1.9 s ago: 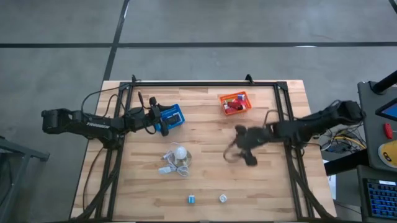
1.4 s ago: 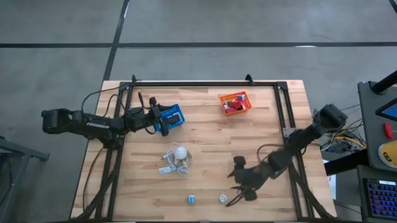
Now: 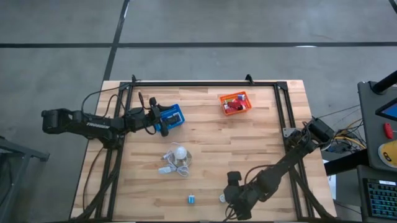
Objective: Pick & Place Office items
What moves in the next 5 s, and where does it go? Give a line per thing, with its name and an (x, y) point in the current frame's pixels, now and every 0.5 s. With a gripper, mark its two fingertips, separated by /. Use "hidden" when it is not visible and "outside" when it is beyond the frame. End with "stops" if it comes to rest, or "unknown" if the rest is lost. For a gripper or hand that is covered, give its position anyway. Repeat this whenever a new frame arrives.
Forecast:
green thread spool: (223, 198) hidden hidden hidden hidden hidden hidden (221, 124) (230, 102) (227, 99) hidden
robot's right gripper: (228, 206)/(225, 191) (225, 208)/(221, 194) (224, 205)/(220, 192) (223, 203)/(221, 194) (223, 201)/(221, 196) (212, 192)/(210, 187) (204, 177)/(202, 172) (221, 125)/(221, 120) (229, 101)/(231, 97) (222, 99)/(224, 95) (227, 100)/(228, 97)

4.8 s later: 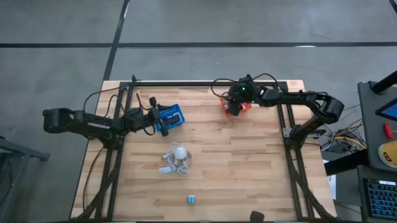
robot's right gripper: (226, 99)/(227, 95) (227, 102)/(228, 98) (227, 103)/(228, 99) (227, 103)/(228, 99) (226, 104)/(228, 96) (222, 104)/(224, 95) (215, 150)/(212, 140) (208, 185)/(202, 177) (202, 195)/(194, 188) (199, 200)/(191, 194) (198, 202)/(189, 197)

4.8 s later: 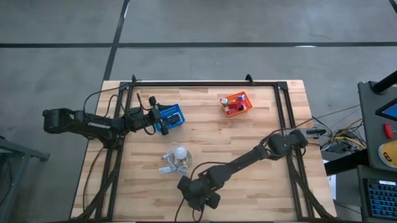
blue thread spool: hidden hidden hidden hidden hidden (185, 216) (177, 207) (185, 187) (210, 155) (226, 120) (234, 110)
robot's right gripper: (197, 202)/(188, 196) (197, 202)/(188, 198) (198, 207)/(189, 202) (195, 204)/(191, 202) (196, 205)/(192, 203) (184, 214)/(179, 212) (180, 213)/(175, 211) (182, 199)/(178, 196) (210, 158)/(208, 153) (225, 120)/(226, 115) (235, 102)/(237, 99)

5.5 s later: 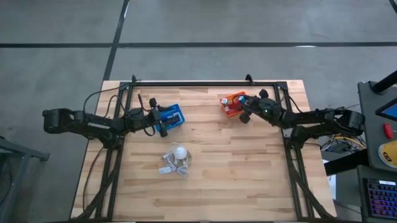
robot's right gripper: (240, 101)/(243, 98) (241, 102)/(244, 99) (243, 103)/(246, 100) (243, 104)/(247, 100) (239, 103)/(245, 96) (234, 106)/(238, 99) (231, 100)/(236, 92) (235, 94)/(242, 86) (235, 92)/(242, 85) (236, 96)/(242, 89) (231, 106)/(235, 98)

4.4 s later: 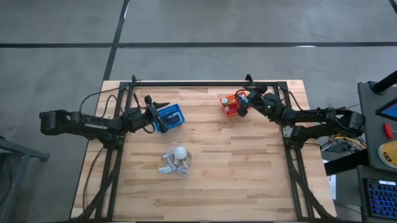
green thread spool: (225, 101) (225, 101) (225, 101) (225, 101) (225, 101) (225, 101) (225, 102) (225, 105) (224, 121) (222, 134) (221, 140)
blue thread spool: (244, 100) (244, 102) hidden hidden (245, 103) (245, 103) hidden hidden hidden hidden (240, 132)
orange plastic basket: (236, 104) (236, 104) (236, 104) (236, 104) (236, 104) (236, 104) (236, 106) (237, 110) (236, 126) (233, 137) (231, 138)
robot's left gripper: (170, 104)/(174, 111) (170, 104)/(174, 111) (171, 105)/(175, 112) (171, 105)/(175, 112) (171, 106)/(175, 113) (172, 107)/(175, 114) (172, 107)/(175, 114) (172, 108)/(175, 115) (172, 109)/(175, 116) (173, 111)/(176, 118) (169, 120)/(169, 128)
robot's right gripper: (236, 94)/(242, 87) (232, 105)/(236, 97) (229, 110)/(231, 102) (227, 105)/(230, 98) (225, 100)/(225, 100) (232, 98)/(232, 98) (235, 104)/(235, 104) (237, 112)/(237, 112) (237, 127)/(237, 127) (233, 135)/(233, 135) (231, 137)/(231, 137)

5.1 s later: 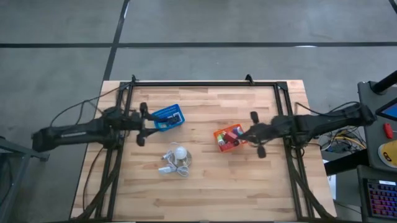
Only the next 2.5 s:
robot's left gripper: (164, 120)/(164, 128) (155, 121)/(155, 129) stops
robot's right gripper: (236, 138)/(236, 138) (248, 142)/(248, 142) (249, 140)/(249, 140) (251, 143)/(251, 143) stops

